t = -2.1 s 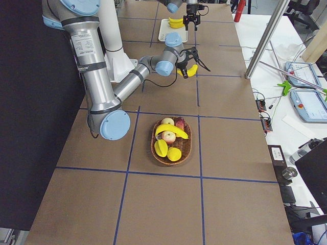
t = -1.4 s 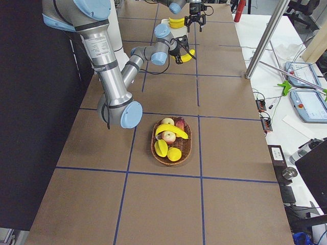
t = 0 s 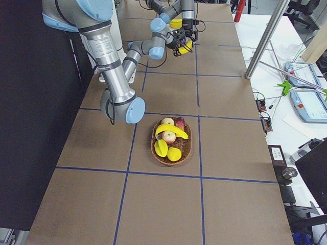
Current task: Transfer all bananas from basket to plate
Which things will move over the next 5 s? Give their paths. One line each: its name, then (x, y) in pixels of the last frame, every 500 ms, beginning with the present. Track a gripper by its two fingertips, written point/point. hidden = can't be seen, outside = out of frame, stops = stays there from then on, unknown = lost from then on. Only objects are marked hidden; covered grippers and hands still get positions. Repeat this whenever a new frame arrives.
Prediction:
curved yellow banana: (185, 48) (184, 48) (183, 47) (182, 47) (181, 48) (180, 44) (178, 36) (177, 31) (177, 29) stops
robot's left gripper: (181, 47)/(192, 48) (182, 48)/(191, 48) (183, 48)/(190, 49) (184, 49)/(188, 49) (184, 49)/(188, 49) (182, 46)/(186, 47) (182, 37)/(185, 38) (183, 28)/(185, 29) (180, 27)/(182, 28) (180, 28)/(181, 29) (181, 26)/(183, 27)
robot's right gripper: (179, 49)/(180, 55) (178, 48)/(179, 53) (177, 48)/(178, 53) (176, 46)/(178, 54) (174, 42)/(176, 53) (177, 51)/(179, 62) (180, 76)/(185, 87) (182, 99)/(188, 111) (182, 104)/(189, 115) stops

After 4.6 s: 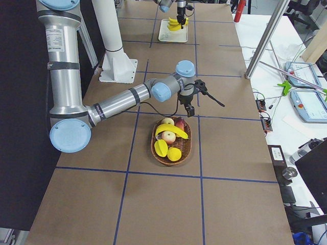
robot's left gripper: (180, 27)/(182, 28) (181, 24)/(184, 25) (183, 15)/(188, 16) (180, 26)/(183, 27) (178, 30)/(179, 32) (176, 28)/(177, 32) stops
robot's right gripper: (182, 104)/(189, 116) (183, 104)/(190, 115) (182, 106)/(188, 117) (180, 110)/(185, 122) (179, 115)/(183, 127) (176, 112)/(179, 123) (170, 117)/(172, 126) (162, 122)/(165, 131) (158, 124)/(161, 131) (156, 122)/(160, 129) (157, 119)/(161, 125)

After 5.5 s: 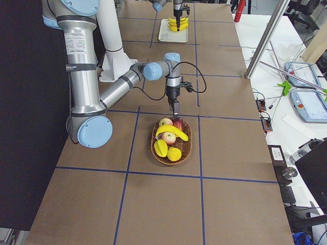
long yellow banana: (172, 131) (172, 131) (172, 131) (172, 132) (173, 128) (175, 116) (177, 103) (178, 90) (179, 78) (179, 65) (176, 57)
robot's left gripper: (177, 26)/(178, 31) (177, 26)/(178, 31) (177, 26)/(178, 31) (177, 26)/(178, 31) (177, 26)/(178, 31) (177, 26)/(178, 31) (180, 29)/(180, 33) (180, 36)/(181, 39) (178, 39)/(183, 40) (179, 41)/(186, 40) (177, 46)/(184, 45)
robot's right gripper: (171, 111)/(175, 118) (175, 119)/(178, 126) (173, 126)/(176, 132) (172, 131)/(175, 136) (173, 131)/(175, 134) (176, 125)/(179, 128) (178, 101)/(181, 105) (181, 84)/(184, 88) (179, 69)/(181, 74) (174, 56)/(175, 60) (170, 51)/(171, 56)

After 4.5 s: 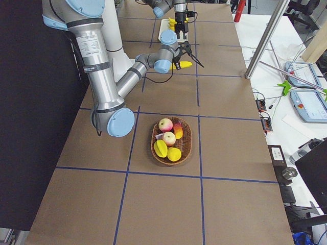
long yellow banana: (179, 65) (176, 58) (173, 51) (172, 50) (172, 50) (172, 50) (173, 50) (175, 49) (178, 43) (179, 38) (179, 35)
robot's left gripper: (179, 41)/(186, 40) (177, 46)/(184, 45) (174, 49)/(181, 48) (173, 51)/(180, 50) (174, 52)/(178, 52) (175, 52)/(177, 52) (175, 53)/(178, 52) (179, 51)/(182, 51) (182, 41)/(184, 41) (182, 31)/(184, 32) (183, 27)/(185, 29)
robot's right gripper: (174, 56)/(175, 61) (170, 51)/(171, 56) (169, 49)/(170, 54) (169, 48)/(170, 53) (169, 48)/(170, 53) (168, 48)/(170, 54) (168, 45)/(171, 56) (173, 52)/(175, 63) (177, 68)/(180, 79) (182, 86)/(188, 96) (184, 99)/(191, 109)

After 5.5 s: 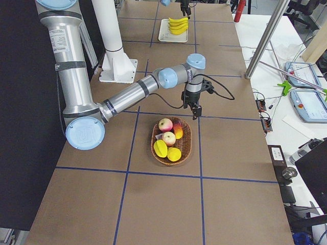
robot's left gripper: (184, 16)/(188, 19) (184, 7)/(186, 10) outside/(182, 4) outside outside stops
robot's right gripper: (186, 109)/(194, 120) (184, 130)/(194, 143) (178, 149)/(187, 165) (171, 159)/(177, 176) (169, 160)/(172, 178) (167, 162)/(171, 180) (170, 164)/(173, 182) stops

